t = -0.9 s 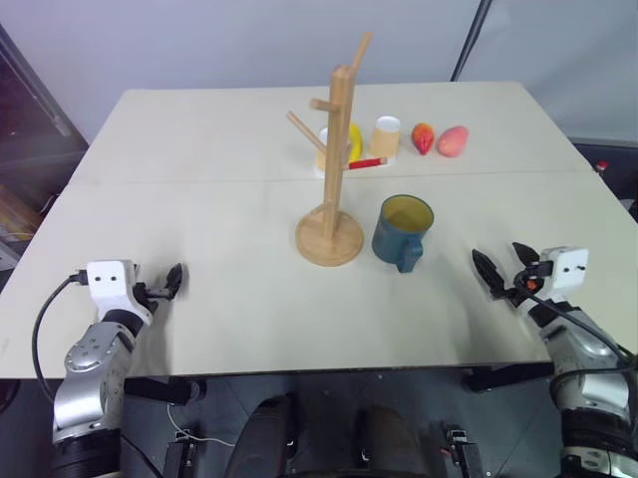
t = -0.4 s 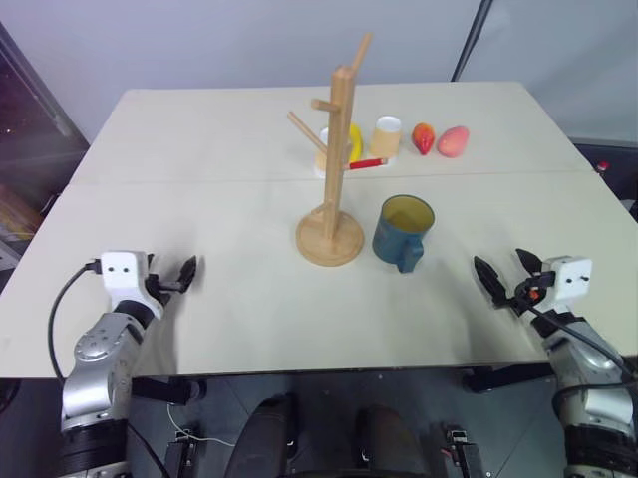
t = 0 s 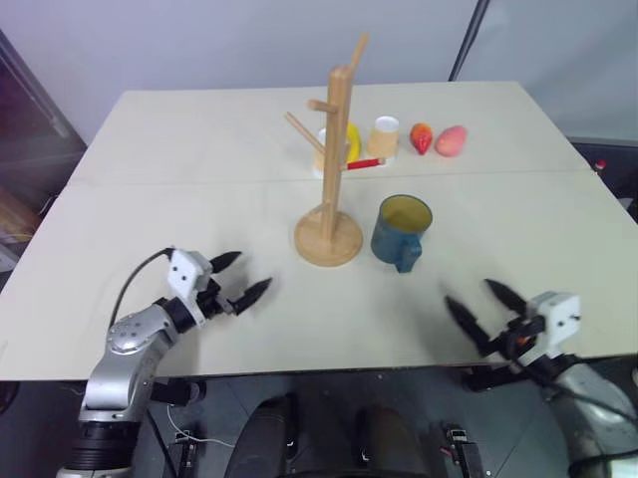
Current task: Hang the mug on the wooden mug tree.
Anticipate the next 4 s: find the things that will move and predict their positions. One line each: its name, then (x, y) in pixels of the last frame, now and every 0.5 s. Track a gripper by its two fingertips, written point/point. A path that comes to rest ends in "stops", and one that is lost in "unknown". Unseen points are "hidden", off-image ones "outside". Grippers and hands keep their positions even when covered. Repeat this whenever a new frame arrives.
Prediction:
blue mug with yellow interior: (401, 231) (401, 231) (401, 231) (402, 239) (404, 247) (391, 231) (376, 212) (363, 200) (342, 198)
left gripper: (242, 252)/(272, 278) (294, 265)/(317, 306) (300, 269)/(323, 313) (300, 266)/(323, 310) (300, 264)/(323, 308) (292, 243)/(317, 286) (281, 217)/(310, 258) (276, 203)/(307, 243) (276, 199)/(308, 238)
right gripper: (445, 296)/(484, 279) (395, 267)/(440, 253) (395, 261)/(440, 251) (409, 257)/(436, 249) (424, 254)/(433, 248) (414, 226)/(421, 219) (403, 190)/(409, 184) (390, 172)/(395, 165) (364, 172)/(369, 164)

